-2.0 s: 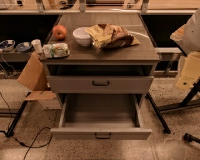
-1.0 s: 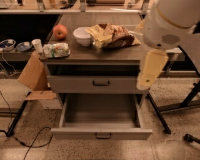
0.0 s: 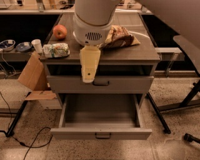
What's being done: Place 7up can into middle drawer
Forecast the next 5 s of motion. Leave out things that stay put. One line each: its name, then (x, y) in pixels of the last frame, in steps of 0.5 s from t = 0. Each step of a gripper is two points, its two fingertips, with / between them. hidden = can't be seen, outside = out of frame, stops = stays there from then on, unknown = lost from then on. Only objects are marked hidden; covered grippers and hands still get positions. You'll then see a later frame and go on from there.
white and green 7up can: (56, 51) (56, 51) (56, 51) (56, 51) (56, 51) (56, 51) (56, 51) (56, 51) (55, 51) (60, 53) (64, 54)
robot gripper with yellow fingers: (88, 82)/(87, 73) (80, 73)/(80, 64) (71, 63)/(71, 55) (66, 64)/(67, 55) (61, 65)/(62, 55) (56, 65)/(58, 54) (52, 65)/(55, 54) (50, 65)/(54, 53) (50, 65)/(54, 52) (56, 65)/(60, 54) (62, 66)/(66, 55)

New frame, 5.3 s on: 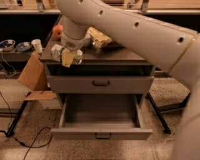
white and green 7up can: (67, 55) (75, 69) (79, 85) (80, 94) (79, 98) (78, 100) (77, 102) (80, 104) (84, 106) (88, 107) (90, 107)
robot gripper with yellow fingers: (66, 66)/(70, 56) (73, 80)/(77, 70) (78, 94)/(82, 85) (79, 103)/(83, 94) (78, 107)/(82, 98) (77, 108)/(81, 100) (76, 110)/(80, 101) (79, 112)/(83, 104) (82, 113)/(86, 105) (86, 114)/(90, 106) (88, 115)/(92, 107)

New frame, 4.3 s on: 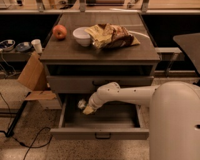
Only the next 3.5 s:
white and green 7up can: (87, 107) (89, 107) (91, 108) (92, 108) (92, 109) stops
robot gripper with yellow fingers: (85, 114)/(89, 106) (87, 114)/(91, 107) (89, 115)/(93, 107) (90, 115)/(94, 108) stops

